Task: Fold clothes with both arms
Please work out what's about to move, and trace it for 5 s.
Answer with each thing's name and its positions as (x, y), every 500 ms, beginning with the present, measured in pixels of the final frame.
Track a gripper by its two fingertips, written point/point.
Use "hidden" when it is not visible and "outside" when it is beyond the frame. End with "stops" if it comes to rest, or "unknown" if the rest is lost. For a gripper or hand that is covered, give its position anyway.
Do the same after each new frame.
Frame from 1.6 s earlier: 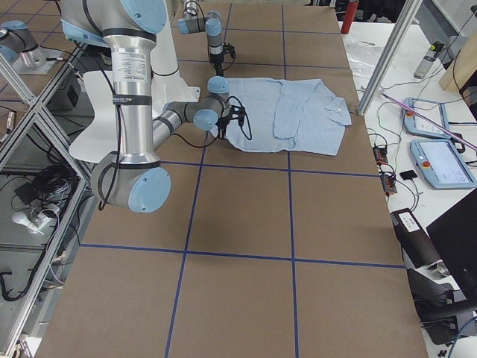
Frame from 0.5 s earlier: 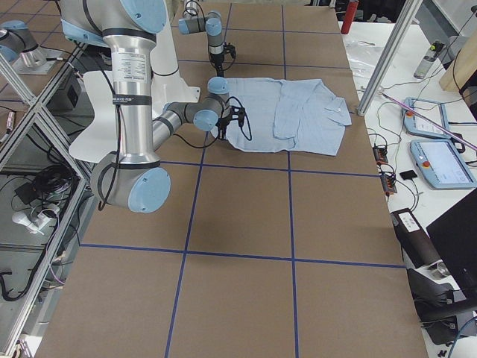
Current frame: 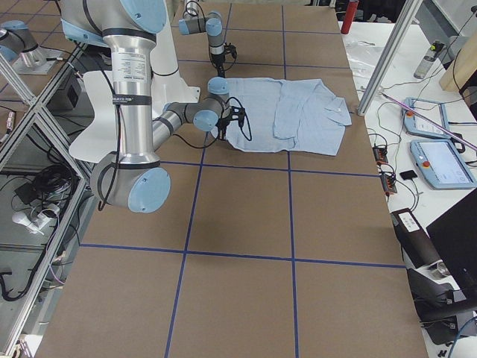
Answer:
light blue shirt: (282, 115) (282, 115) (282, 115) (282, 115) (283, 115) (284, 115) (288, 115) (295, 115) (301, 114) (305, 114) (309, 113)
robot's left gripper: (220, 77)/(222, 82) (221, 78)/(223, 83) (222, 78)/(223, 82) (222, 78)/(223, 83) (222, 79)/(223, 82) (225, 80)/(225, 80) (239, 71)/(239, 71) (258, 58)/(258, 58) (281, 57)/(281, 57) (303, 58)/(303, 58) (316, 64)/(316, 64)
robot's right gripper: (223, 139)/(223, 140) (223, 140)/(223, 140) (223, 140)/(223, 140) (223, 140)/(223, 140) (223, 139)/(223, 139) (225, 138)/(225, 138) (235, 134)/(235, 134) (253, 125)/(253, 125) (282, 117)/(282, 117) (313, 116)/(313, 116) (327, 125)/(327, 125)

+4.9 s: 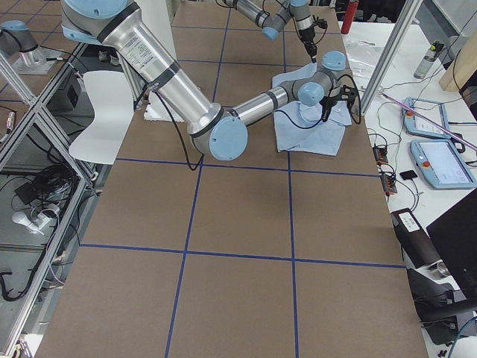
robot's left gripper: (314, 63)/(314, 63) (317, 67)/(317, 67) (318, 68)/(318, 68) (317, 67)/(319, 68) (314, 63)/(319, 66) (313, 57)/(317, 60) (313, 50)/(317, 51) (313, 48)/(317, 50) (307, 47)/(311, 48) (300, 44)/(303, 45) (296, 45)/(299, 46)
robot's right gripper: (325, 122)/(325, 122) (329, 135)/(329, 135) (328, 136)/(328, 136) (329, 132)/(327, 140) (340, 114)/(339, 130) (354, 105)/(353, 122) (351, 105)/(350, 123) (352, 100)/(351, 119) (349, 104)/(347, 123) (337, 109)/(334, 129) (322, 114)/(319, 132)

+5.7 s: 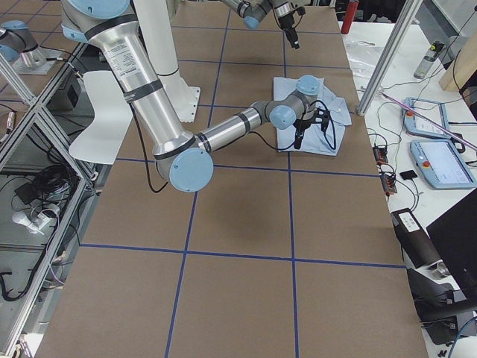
light blue shirt: (309, 116) (309, 116) (309, 116) (309, 116) (309, 116) (309, 116) (309, 116) (305, 120) (292, 128) (273, 137) (252, 140)
robot's right gripper: (300, 131)/(297, 147) (287, 138)/(285, 153) (283, 143)/(281, 156) (281, 146)/(279, 158) (278, 148)/(277, 157) (278, 150)/(277, 154) (278, 150)/(278, 150) (272, 150)/(272, 150) (254, 153)/(254, 153) (223, 147)/(223, 147) (187, 140)/(187, 140)

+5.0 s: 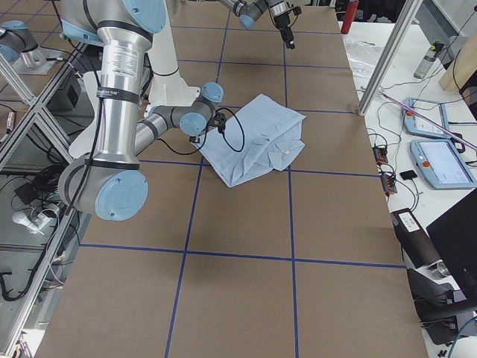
light blue shirt: (251, 140) (245, 141) (238, 142) (232, 143) stops
robot's left gripper: (289, 49)/(292, 49) (287, 49)/(291, 50) (280, 56)/(283, 57) (263, 70)/(267, 71) (256, 84)/(262, 87) (256, 92)/(262, 95) (252, 94)/(258, 97) (250, 94)/(256, 99) (246, 97)/(251, 102) stops
robot's right gripper: (186, 139)/(186, 139) (166, 132)/(166, 133) (195, 109)/(195, 122) (230, 98)/(229, 117) (240, 98)/(239, 117) (242, 97)/(241, 116) stops

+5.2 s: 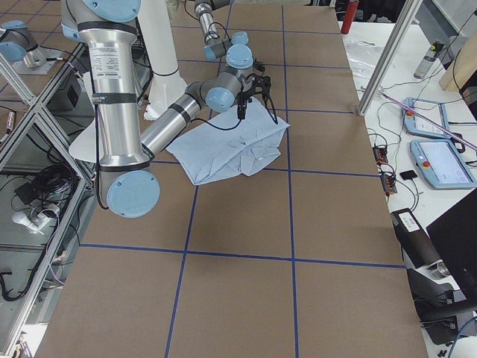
light blue shirt: (232, 143) (234, 141) (238, 138) (252, 130) (266, 121) (272, 119) stops
robot's left gripper: (247, 100)/(250, 102) (249, 101)/(249, 101) (259, 96)/(259, 96) (279, 85)/(279, 86) (303, 85)/(303, 85) (314, 88)/(314, 88) (314, 89)/(314, 89) (313, 87)/(316, 90) (306, 77)/(311, 81) (296, 64)/(300, 69) (287, 54)/(290, 58)
robot's right gripper: (244, 98)/(243, 117) (244, 98)/(243, 117) (246, 98)/(244, 118) (248, 99)/(246, 118) (250, 99)/(248, 118) (252, 99)/(250, 119) (253, 99)/(251, 119) (254, 99)/(252, 118) (255, 99)/(254, 117) (248, 104)/(249, 120) (243, 106)/(245, 119)

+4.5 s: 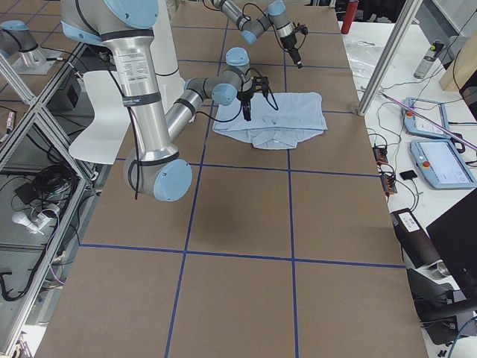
robot's left gripper: (297, 65)/(301, 69) (287, 54)/(290, 58) (284, 54)/(288, 58) (283, 54)/(287, 58) (283, 54)/(287, 58) (283, 54)/(287, 58) (283, 55)/(287, 58) (283, 55)/(287, 58) (282, 55)/(286, 58) (282, 55)/(285, 59) (269, 62)/(272, 66)
robot's right gripper: (249, 104)/(249, 120) (244, 106)/(245, 119) (235, 115)/(239, 126) (232, 121)/(237, 131) (231, 123)/(236, 133) (234, 124)/(239, 134) (239, 129)/(245, 138) (247, 139)/(254, 148) (255, 129)/(263, 140) (262, 116)/(270, 127) (264, 113)/(270, 126)

